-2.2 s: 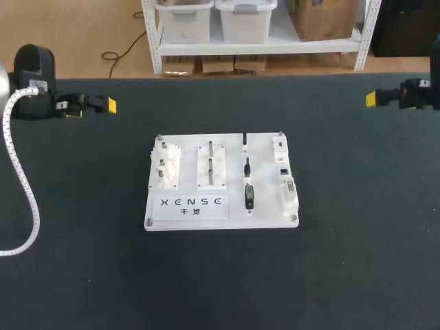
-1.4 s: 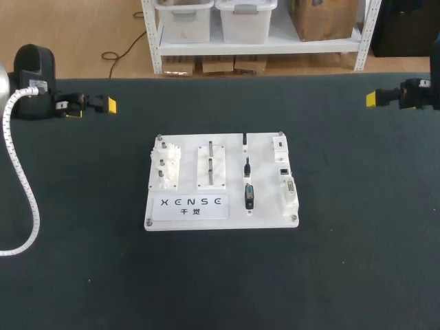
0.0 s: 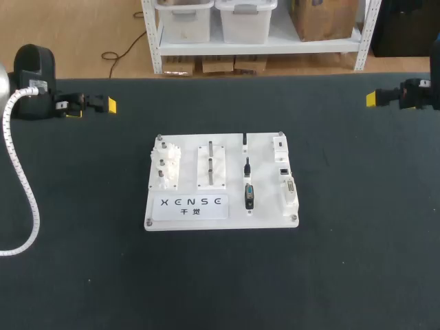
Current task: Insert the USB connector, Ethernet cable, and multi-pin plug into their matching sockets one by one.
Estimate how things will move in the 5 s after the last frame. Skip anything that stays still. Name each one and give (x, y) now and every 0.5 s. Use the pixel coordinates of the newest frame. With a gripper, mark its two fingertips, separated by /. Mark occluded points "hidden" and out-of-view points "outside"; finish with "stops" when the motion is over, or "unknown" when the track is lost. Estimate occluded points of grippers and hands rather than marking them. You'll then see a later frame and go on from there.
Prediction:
small black USB connector: (245, 139) (245, 139) (245, 139) (245, 139) (245, 139) (245, 139) (245, 139) (245, 139) (245, 139) (245, 139) (246, 129)
robot's right gripper: (369, 102)/(400, 104) (341, 90)/(372, 87) (273, 105)/(310, 103) (246, 129)/(285, 126) (236, 132)/(275, 131) (235, 134)/(275, 133) (235, 138)/(274, 140) (229, 140)/(267, 140) (235, 140)/(257, 139) (244, 142)/(250, 141) (246, 131)/(249, 131)

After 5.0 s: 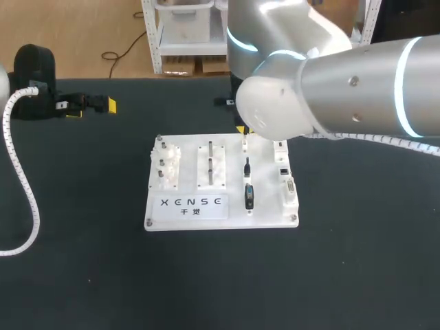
small black USB connector: (246, 129) (270, 132) (280, 137) (281, 139) (282, 140) hidden hidden hidden hidden hidden hidden
black Ethernet plug: (247, 167) (247, 167) (247, 167) (247, 167) (247, 167) (247, 167) (247, 167) (247, 167) (247, 167) (248, 162) (264, 156)
robot's right gripper: (246, 131)/(249, 131) (274, 136)/(278, 135) (280, 139)/(284, 139) (281, 139)/(285, 139) (282, 143)/(285, 143) (271, 138)/(284, 138) (233, 149)/(273, 148) (230, 167)/(265, 166) (238, 172)/(258, 172) (245, 166)/(251, 166) (261, 154)/(267, 154)

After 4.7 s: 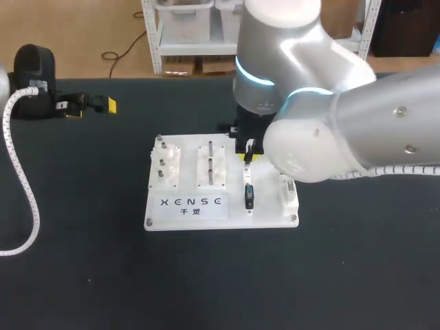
black Ethernet plug: (248, 156) (275, 157) (285, 162) (285, 164) (286, 166) (286, 167) (285, 167) hidden hidden hidden hidden
robot's right gripper: (246, 158)/(252, 159) (273, 159)/(279, 159) (283, 164)/(289, 164) (283, 165)/(289, 165) (284, 168)/(290, 168) (284, 169)/(290, 169) (255, 154)/(283, 153) (234, 182)/(276, 180) (238, 194)/(263, 194) (244, 197)/(260, 196) (248, 196)/(256, 195)

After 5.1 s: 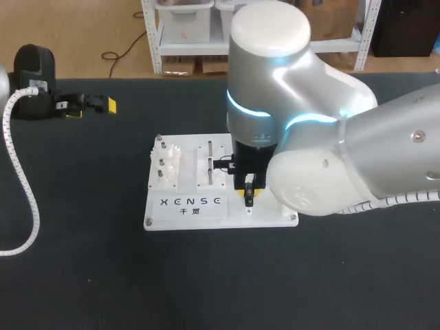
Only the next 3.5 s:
black multi-pin plug: (249, 195) (263, 177) (287, 174) (291, 178) (292, 179) stops
robot's right gripper: (246, 194)/(254, 194) (258, 177)/(266, 177) (283, 172)/(291, 172) (287, 175)/(296, 175) (289, 178)/(297, 178) (288, 178)/(296, 177) (288, 178)/(296, 178) (289, 182)/(298, 181)

